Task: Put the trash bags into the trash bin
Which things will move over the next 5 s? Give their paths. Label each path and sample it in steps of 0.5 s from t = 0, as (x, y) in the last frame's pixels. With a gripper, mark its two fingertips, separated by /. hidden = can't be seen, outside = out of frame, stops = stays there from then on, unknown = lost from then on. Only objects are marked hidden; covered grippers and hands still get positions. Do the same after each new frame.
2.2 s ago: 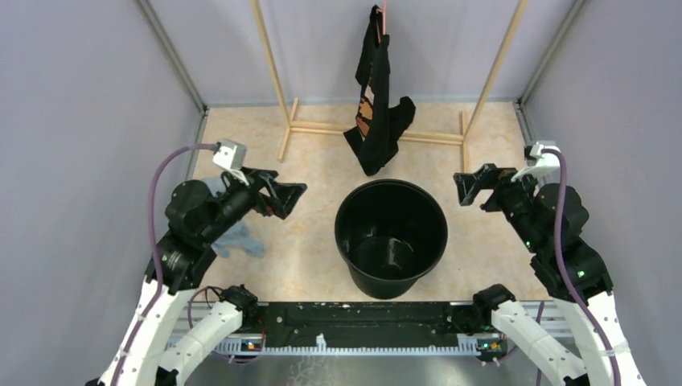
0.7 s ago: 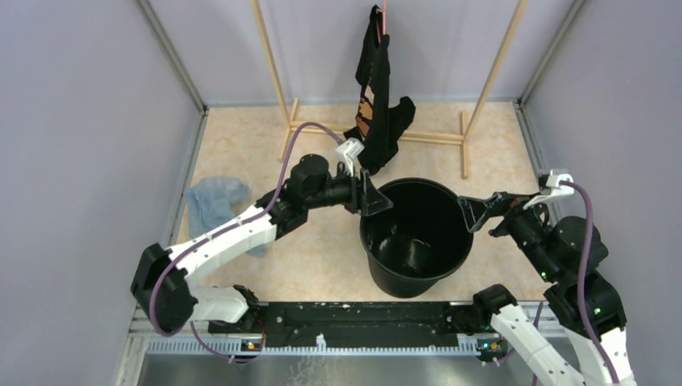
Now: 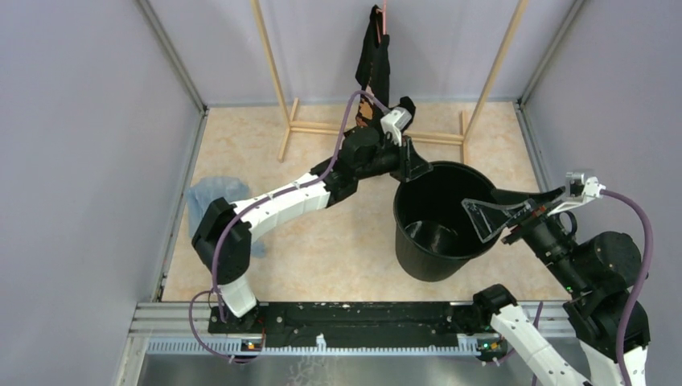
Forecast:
black trash bin: (444, 220) (452, 213) (452, 213) (452, 213) (452, 213) (452, 213) (452, 213) (453, 213) (454, 212) (467, 208) (483, 202)
robot's left gripper: (428, 163)/(431, 165) (400, 150)/(424, 165) (269, 207)/(302, 204) (244, 244)/(268, 224) (247, 244)/(264, 226) (258, 232)/(261, 229) (249, 244)/(271, 226) (241, 253)/(264, 231) (237, 252)/(257, 227) (245, 255)/(257, 239) (269, 238)/(269, 238)
robot's right gripper: (464, 196)/(490, 188) (459, 196)/(486, 187) (457, 199)/(481, 183) (458, 204)/(482, 186) (456, 206)/(481, 189) (447, 213)/(470, 193) (409, 200)/(423, 185) (351, 227)/(367, 206) (346, 258)/(370, 234) (380, 249)/(407, 228) (395, 236)/(425, 220)

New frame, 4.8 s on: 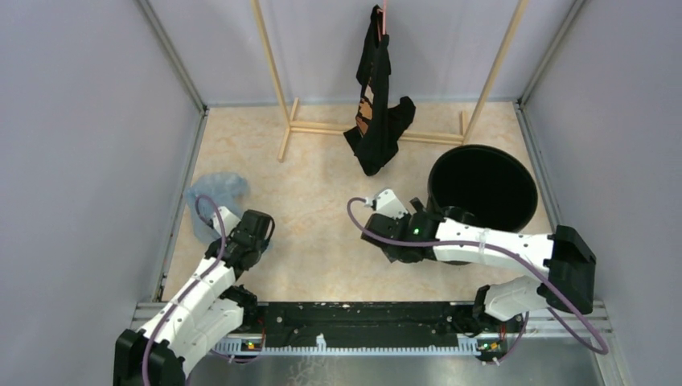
light blue plastic bag: (222, 211) (256, 207) (300, 212) (298, 212) (301, 212) (305, 211) (307, 212) (307, 212) (307, 212) (301, 198) (299, 199)
robot's left gripper: (252, 246)/(257, 241) (302, 224)/(302, 224) (314, 218)/(333, 219) (294, 237)/(319, 234) (292, 253)/(314, 243) (296, 262)/(318, 251) (304, 255)/(323, 245) (298, 255)/(318, 242) (302, 248)/(304, 248) (269, 114)/(269, 114) (290, 221)/(290, 221)
robot's right gripper: (397, 243)/(425, 225) (375, 238)/(404, 222) (350, 247)/(374, 228) (341, 260)/(355, 246) (351, 252)/(351, 252) (349, 253)/(349, 253) (348, 255)/(348, 255) (345, 256)/(345, 256) (345, 255)/(345, 255) (328, 155)/(328, 155) (350, 220)/(350, 220)

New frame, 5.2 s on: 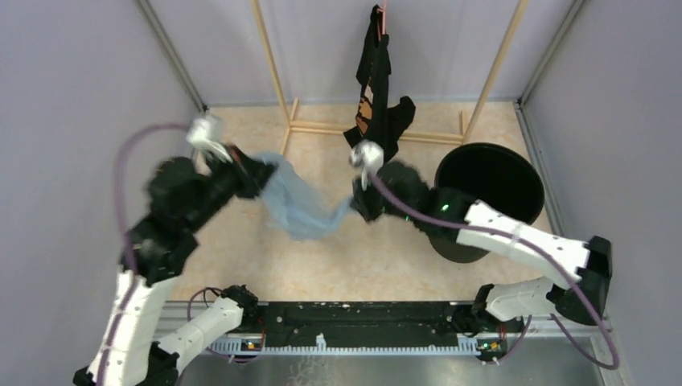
light blue plastic bag: (298, 199) (284, 124) (301, 159) (310, 167) (305, 189) (294, 213) (289, 214) (284, 207) (280, 199) (279, 197) (288, 188)
robot's left gripper: (276, 163)/(276, 163) (290, 206)/(290, 206) (263, 138)/(263, 138) (299, 206)/(299, 206) (292, 207)/(292, 207) (283, 173)/(283, 173) (272, 172)/(272, 172) (260, 167)/(260, 167) (265, 172)/(265, 172) (280, 183)/(280, 183) (280, 124)/(280, 124)
robot's right gripper: (350, 203)/(350, 203) (349, 202)/(349, 202) (390, 118)/(390, 118) (363, 223)/(363, 223) (370, 202)/(370, 202) (361, 214)/(378, 201) (346, 213)/(369, 212) (370, 196)/(389, 197) (326, 204)/(345, 213) (320, 195)/(328, 202) (320, 136)/(320, 136)

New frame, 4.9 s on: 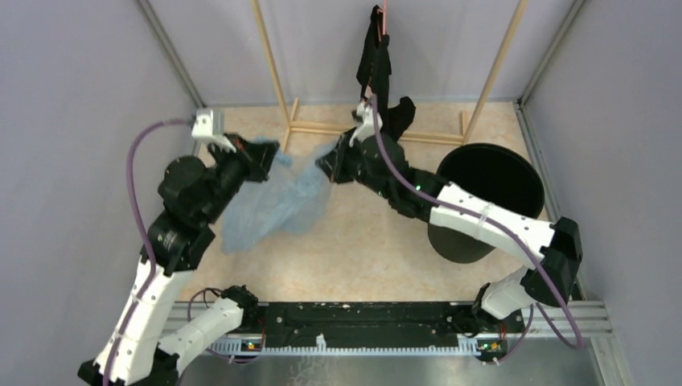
light blue plastic bag: (278, 196) (321, 167) (335, 192) (339, 199) (342, 214) (338, 216) (323, 208) (304, 192) (329, 219) (335, 227) (330, 228)
robot's left gripper: (277, 141)/(277, 141) (301, 216)/(301, 216) (315, 246)/(315, 246) (282, 218)/(304, 229) (315, 198)/(337, 203) (354, 204)/(360, 206) (295, 150)/(295, 150) (312, 194)/(312, 194) (323, 188)/(323, 188) (324, 194)/(324, 194) (311, 193)/(315, 196)
robot's right gripper: (317, 160)/(317, 160) (350, 220)/(350, 220) (366, 185)/(366, 185) (368, 196)/(368, 196) (370, 200)/(370, 200) (369, 204)/(369, 204) (366, 203)/(366, 203) (358, 210)/(358, 210) (359, 217)/(376, 209) (354, 205)/(372, 196) (356, 195)/(356, 195)

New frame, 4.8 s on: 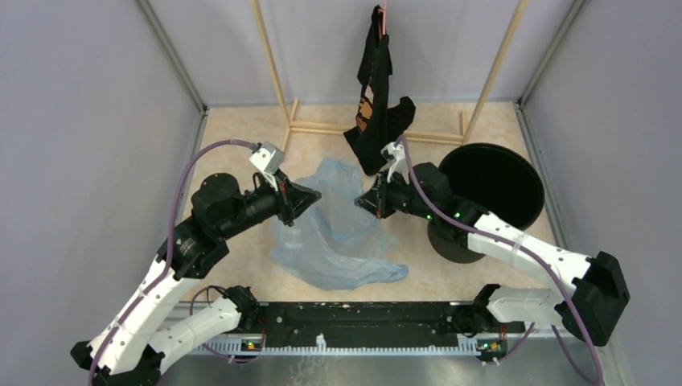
black trash bin: (485, 202) (485, 202) (485, 202) (485, 202) (485, 202) (485, 202) (475, 206) (422, 203) (407, 203) stops
light blue plastic bag: (330, 227) (329, 228) (331, 229) (329, 213) (309, 205) (294, 204) (294, 207) (290, 204) (282, 200) (291, 211) (284, 219)
robot's left gripper: (321, 192)/(321, 192) (295, 188)/(322, 201) (312, 178)/(337, 189) (317, 170)/(317, 170) (288, 166)/(288, 166) (277, 171)/(277, 171) (276, 173)/(276, 173) (269, 172)/(269, 172) (263, 174)/(263, 174) (268, 175)/(268, 175) (270, 186)/(270, 186)
robot's right gripper: (356, 200)/(356, 200) (355, 197)/(355, 197) (352, 201)/(352, 201) (357, 198)/(361, 195) (402, 199)/(423, 187) (436, 204)/(454, 199) (429, 206)/(430, 205) (377, 216)/(378, 216) (355, 224)/(375, 210) (315, 187)/(337, 155) (279, 208)/(283, 198)

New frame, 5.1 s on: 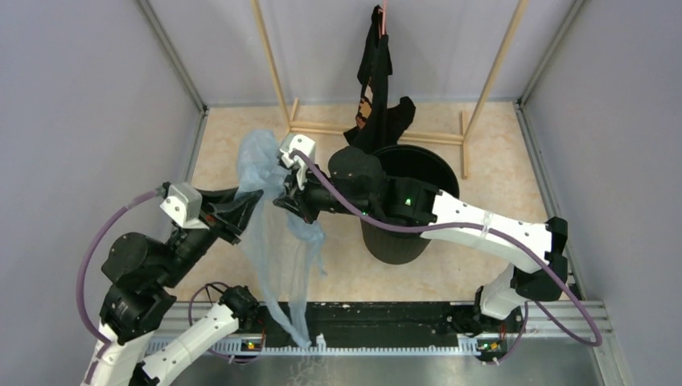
light blue plastic bag: (280, 221) (284, 168) (299, 151) (311, 145) (304, 150) (332, 175) (398, 184) (424, 188) (423, 187) (408, 183) (398, 189)
robot's left gripper: (256, 182)/(265, 188) (197, 189)/(229, 199) (251, 224)/(278, 224) (260, 233)/(283, 232) (283, 239)/(283, 239) (288, 194)/(288, 194) (355, 147)/(355, 147) (406, 137)/(406, 137) (358, 135)/(358, 135) (367, 134)/(367, 134) (343, 152)/(343, 152)
robot's right gripper: (274, 200)/(274, 200) (305, 134)/(305, 134) (303, 115)/(303, 115) (315, 111)/(315, 111) (311, 125)/(312, 125) (359, 156)/(359, 156) (450, 164)/(450, 164) (466, 170)/(466, 170) (408, 176)/(408, 176) (424, 181)/(425, 180) (394, 214)/(416, 192)

